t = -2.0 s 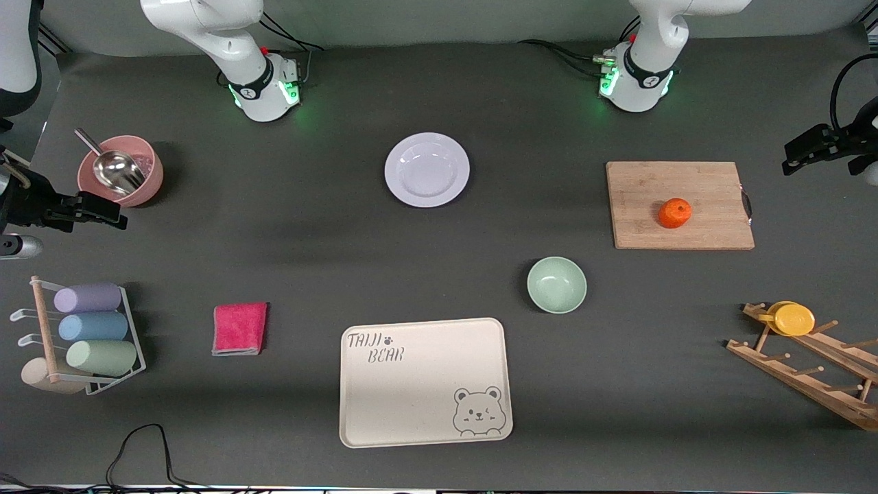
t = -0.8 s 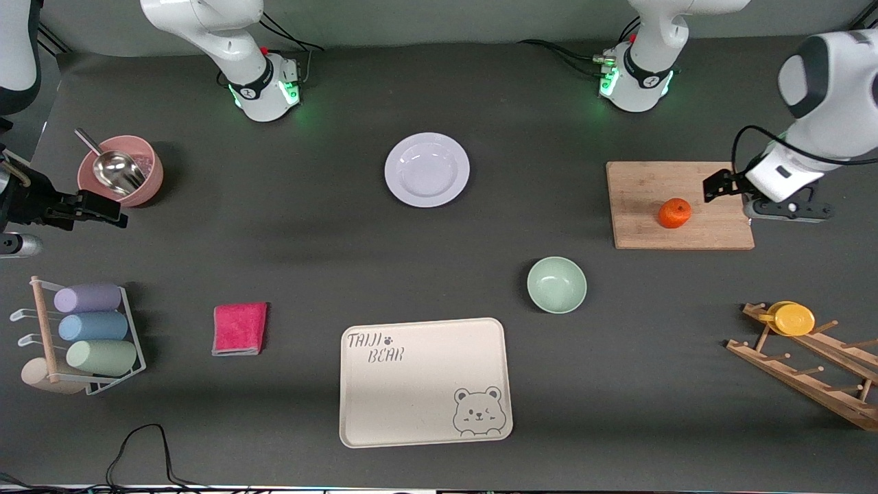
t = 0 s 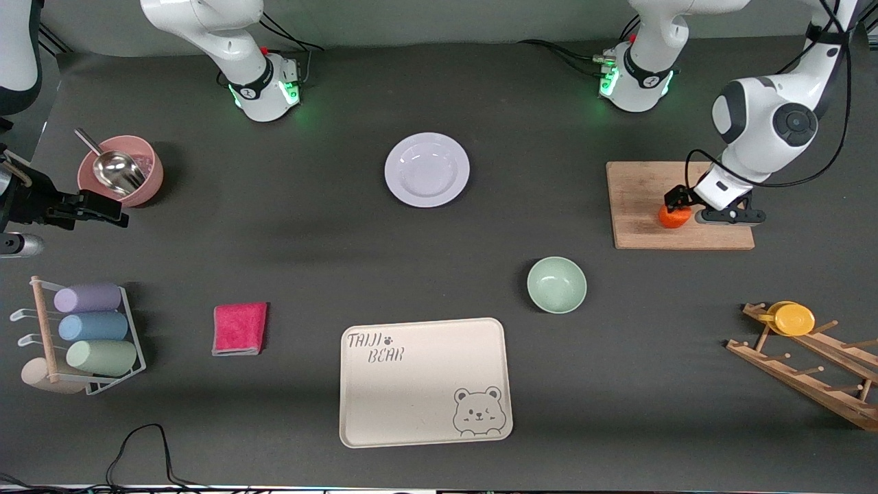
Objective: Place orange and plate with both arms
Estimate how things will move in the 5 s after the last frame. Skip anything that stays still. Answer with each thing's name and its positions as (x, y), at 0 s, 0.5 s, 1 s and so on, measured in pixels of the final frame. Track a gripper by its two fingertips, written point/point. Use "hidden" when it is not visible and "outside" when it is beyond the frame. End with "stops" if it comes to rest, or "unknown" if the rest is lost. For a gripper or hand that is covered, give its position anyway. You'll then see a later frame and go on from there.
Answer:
orange: (674, 213) (675, 213) (669, 212) (654, 208) (639, 204) (555, 183) hidden hidden hidden hidden hidden
robot's left gripper: (671, 210)/(708, 211) (664, 213)/(700, 213) (667, 214)/(693, 214) (675, 215)/(702, 215) (640, 207)/(670, 203) (545, 182)/(574, 175) (462, 174)/(489, 169) (427, 164)/(451, 161) (416, 160)/(440, 157) (411, 160)/(444, 156) (437, 188)/(474, 181)
robot's right gripper: (76, 224)/(125, 222) (121, 188)/(170, 187) (153, 150)/(200, 147) (199, 140)/(240, 133) (247, 157)/(271, 141) (300, 171)/(312, 152) (322, 188)/(332, 170) (335, 192)/(344, 176) (346, 189)/(354, 177) (352, 183)/(356, 176) (358, 177)/(361, 169)

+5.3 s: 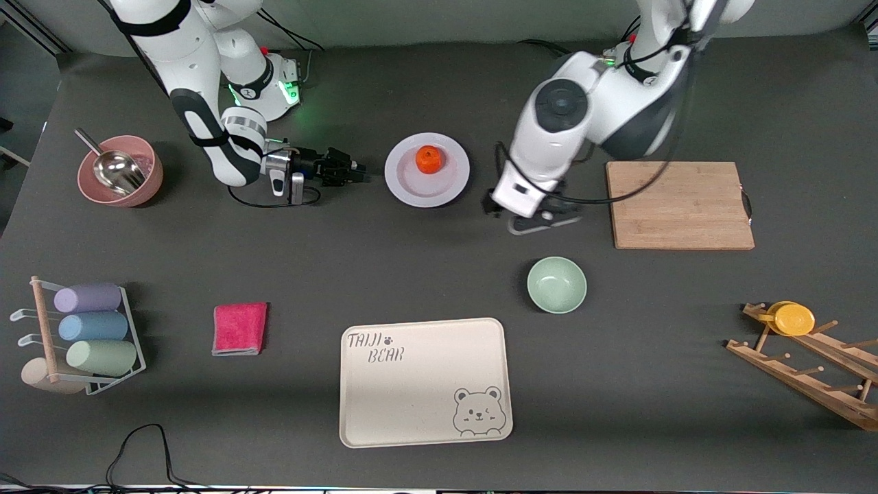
orange: (429, 159) (429, 159) (429, 158) (430, 160) (431, 164) (431, 167) (426, 192) (428, 265) (426, 328) (425, 367) (429, 365)
pale lavender plate: (427, 170) (427, 170) (428, 169) (428, 171) (428, 176) (426, 181) (423, 207) (422, 280) (420, 344) (419, 384) (423, 380)
robot's left gripper: (498, 214)/(539, 203) (620, 242)/(667, 228) (745, 224)/(798, 214) (752, 186)/(807, 181) (753, 178)/(807, 174) (752, 177)/(807, 173) (748, 179)/(802, 176) (750, 183)/(804, 181) stops
robot's right gripper: (363, 177)/(366, 169) (383, 172)/(386, 163) (394, 170)/(397, 161) (397, 166)/(397, 165) (395, 175)/(395, 174) (390, 172)/(390, 171) (384, 203)/(384, 202) (382, 279)/(382, 279) (379, 344)/(379, 344) (378, 378)/(378, 378) (385, 373)/(385, 373)

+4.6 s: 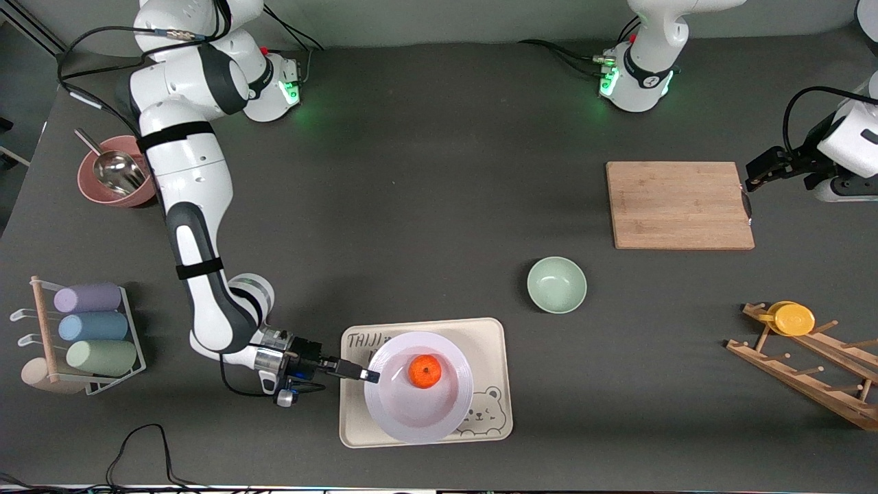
robot's right gripper: (379, 378)/(379, 378) (386, 372)/(386, 372) (390, 369)/(390, 369) (385, 369)/(389, 368) (378, 372)/(383, 372) (339, 375)/(350, 374) (264, 361)/(292, 354) (150, 311)/(194, 303) (73, 243)/(124, 240) (62, 223)/(114, 220) (63, 215)/(114, 212)

